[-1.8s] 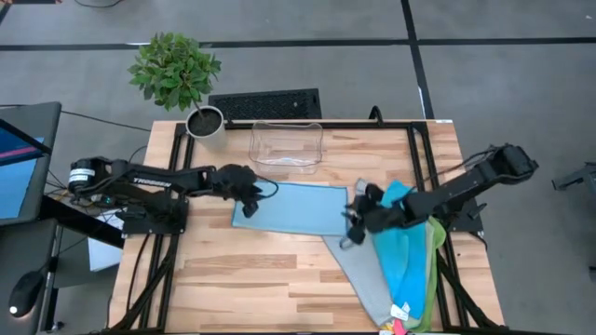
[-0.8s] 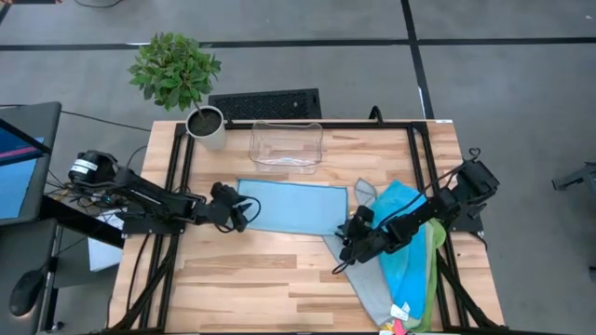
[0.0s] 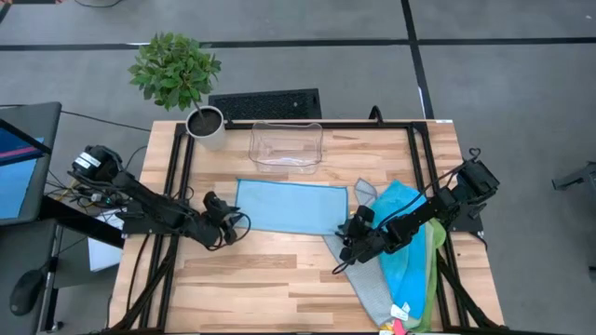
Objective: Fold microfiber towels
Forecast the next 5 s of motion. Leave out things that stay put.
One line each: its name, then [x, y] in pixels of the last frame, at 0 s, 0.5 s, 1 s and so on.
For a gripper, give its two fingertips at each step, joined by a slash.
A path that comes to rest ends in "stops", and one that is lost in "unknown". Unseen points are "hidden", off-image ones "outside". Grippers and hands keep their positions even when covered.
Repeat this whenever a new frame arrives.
robot's left gripper: [240, 209]/[244, 215] [238, 215]/[241, 221] [239, 216]/[242, 222] [235, 220]/[237, 226] [232, 219]/[234, 225] [238, 202]/[241, 208] [257, 207]/[260, 214] [264, 212]/[267, 218] stops

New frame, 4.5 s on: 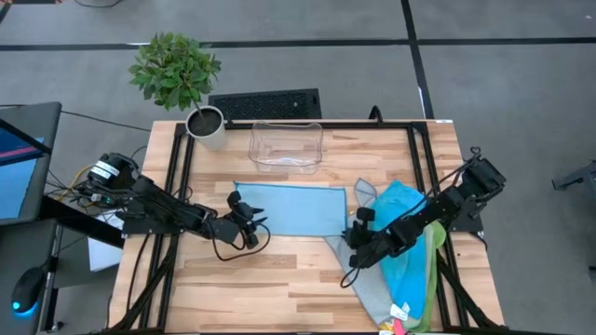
light blue towel: [289, 210] [286, 211] [283, 211] [279, 211] [273, 212] stops
robot's right gripper: [342, 236]/[343, 232] [338, 235]/[338, 232] [319, 224]/[319, 222] [306, 223]/[306, 221] [293, 230]/[293, 228] [285, 230]/[285, 228] [287, 213]/[287, 211] [280, 223]/[280, 221] [274, 227]/[274, 225] [273, 228]/[273, 225] [272, 232]/[272, 224]

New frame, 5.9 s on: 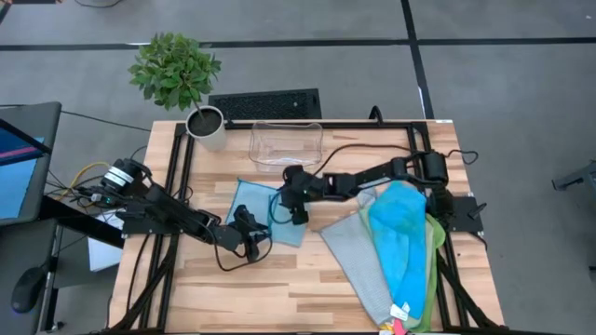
robot's left gripper: [269, 229]/[271, 235] [268, 225]/[271, 231] [267, 225]/[269, 231] [267, 225]/[269, 231] [266, 225]/[268, 231] [265, 224]/[267, 231] [263, 224]/[266, 230] [263, 224]/[266, 230] [264, 220]/[267, 226] [248, 209]/[251, 215] [237, 210]/[241, 216]
robot's right gripper: [279, 204]/[277, 190] [271, 203]/[270, 190] [272, 202]/[270, 189] [273, 202]/[271, 192] [273, 197]/[273, 196] [275, 194]/[275, 193] [278, 186]/[278, 185] [279, 191]/[279, 188] [282, 183]/[282, 174] [280, 206]/[280, 199] [269, 226]/[268, 223]

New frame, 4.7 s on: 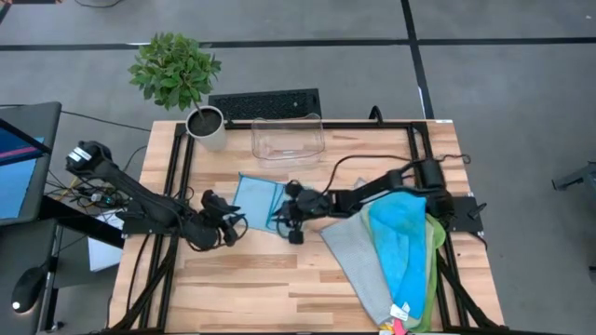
light blue towel: [271, 206] [271, 206] [271, 206] [271, 206] [271, 206] [272, 207] [271, 208] [277, 210] [280, 212] [282, 215] [283, 216]
robot's left gripper: [240, 208]/[244, 214] [236, 211]/[240, 216] [225, 208]/[231, 211] [222, 213]/[230, 216] [227, 216]/[233, 219] [234, 222]/[234, 222] [243, 215]/[243, 215] [265, 217]/[265, 217] [273, 218]/[273, 218] [281, 221]/[281, 221] [281, 221]/[281, 221]
robot's right gripper: [271, 220]/[271, 215] [270, 226]/[270, 223] [270, 226]/[270, 223] [270, 226]/[270, 223] [271, 226]/[270, 223] [270, 226]/[270, 223] [270, 227]/[270, 224] [270, 229]/[270, 226] [270, 232]/[270, 229] [272, 238]/[272, 233] [282, 239]/[281, 230]

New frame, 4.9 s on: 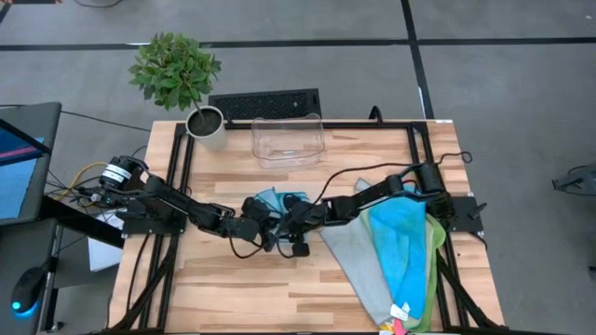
robot's left gripper: [281, 221]/[281, 221] [285, 222]/[285, 222] [289, 227]/[289, 227] [298, 234]/[298, 234] [299, 232]/[300, 237] [286, 213]/[290, 223] [276, 218]/[277, 220] [278, 215]/[278, 216] [281, 215]/[281, 215] [283, 211]/[283, 211] [262, 191]/[262, 191]
robot's right gripper: [278, 238]/[276, 229] [297, 234]/[297, 230] [295, 236]/[295, 235] [295, 236]/[295, 235] [295, 236]/[295, 235] [296, 236]/[296, 235] [297, 234]/[297, 232] [311, 228]/[312, 225] [303, 232]/[304, 229] [304, 231]/[305, 228] [302, 217]/[303, 214]

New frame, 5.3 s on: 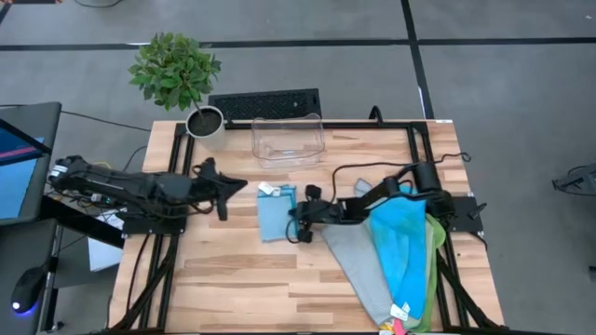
light blue towel: [277, 213] [241, 211] [235, 210] stops
bright turquoise towel: [400, 244] [400, 244] [400, 244] [400, 244] [400, 244] [400, 244] [396, 243] [383, 240] [370, 238] stops
robot's left gripper: [247, 182]/[247, 182] [237, 174]/[237, 174] [236, 169]/[236, 170] [258, 181]/[261, 189] [298, 193]/[298, 202] [306, 193]/[305, 202] [305, 196]/[304, 205] [307, 199]/[305, 213] [324, 211]/[320, 226] [329, 225]/[322, 238] [332, 231]/[323, 243]
robot's right gripper: [289, 214]/[289, 211] [248, 210]/[249, 207] [255, 192]/[255, 191] [357, 216]/[358, 213] [400, 240]/[407, 234] [403, 242]/[411, 235] [385, 237]/[386, 236] [340, 227]/[341, 226] [322, 235]/[323, 234] [322, 238]/[322, 236] [323, 241]/[323, 240]

